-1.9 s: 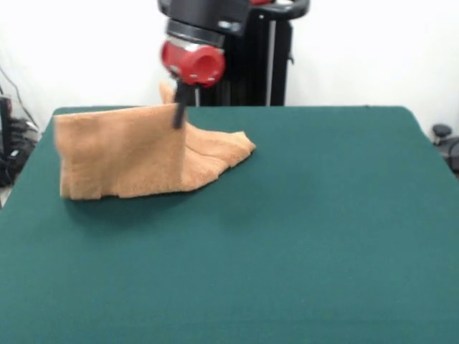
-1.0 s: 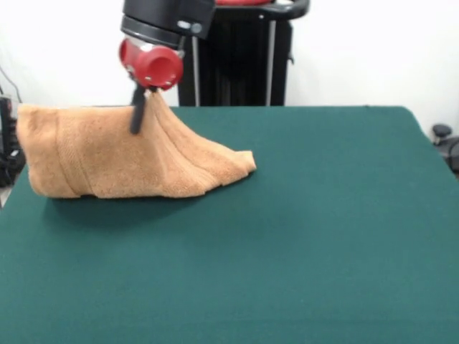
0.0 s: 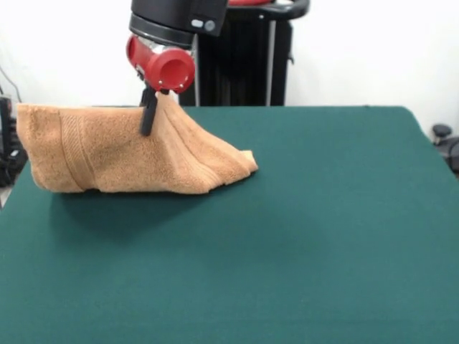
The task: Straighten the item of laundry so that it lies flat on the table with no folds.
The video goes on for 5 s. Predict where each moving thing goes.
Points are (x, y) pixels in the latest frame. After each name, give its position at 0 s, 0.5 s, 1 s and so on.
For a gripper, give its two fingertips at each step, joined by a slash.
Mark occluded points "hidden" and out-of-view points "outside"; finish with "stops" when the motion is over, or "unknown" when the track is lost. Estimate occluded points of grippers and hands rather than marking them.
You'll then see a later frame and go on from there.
orange towel: (128, 149) (127, 157) (127, 139) (129, 114) (118, 107) (107, 105) (96, 102) (108, 77) (55, 141) (16, 192) (5, 203)
gripper: (143, 134)/(143, 134) (142, 142)/(142, 142) (135, 103)/(135, 103) (123, 38)/(123, 38) (116, 18)/(116, 18) (99, 15)/(99, 15) (85, 6)/(85, 6) outside (26, 40)/(26, 40) outside outside

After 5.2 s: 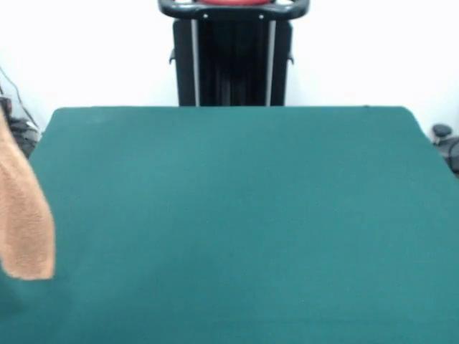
orange towel: (6, 201) (9, 215) (38, 204) (27, 195) (14, 179) (20, 170) (45, 157) (65, 136) (67, 115) (76, 111) (96, 133)
gripper: outside outside outside outside outside outside (17, 33)/(17, 33) (38, 3)/(38, 3) outside outside (87, 17)/(87, 17)

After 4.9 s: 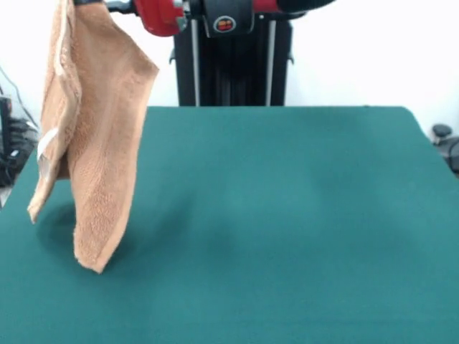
orange towel: (93, 129) (108, 150) (108, 155) (113, 160) (117, 162) (120, 162) (119, 161) (133, 148) (129, 148) (127, 158) (129, 173)
gripper: (75, 6)/(75, 6) (113, 38)/(113, 38) (119, 48)/(119, 48) (132, 68)/(132, 68) (142, 86)/(156, 102) (140, 77)/(156, 94) (145, 71)/(163, 86) (144, 41)/(163, 59) (140, 43)/(159, 60) (147, 52)/(166, 66) (139, 29)/(156, 40)

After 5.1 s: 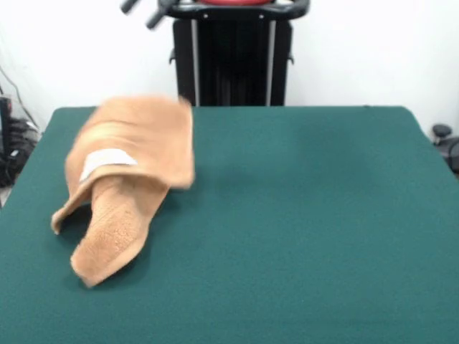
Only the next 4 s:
gripper: (120, 7)/(139, 19) outside outside (19, 14)/(39, 13) outside/(11, 19) outside/(10, 38) (62, 47)/(70, 29) (84, 45)/(90, 25) (67, 52)/(75, 32)

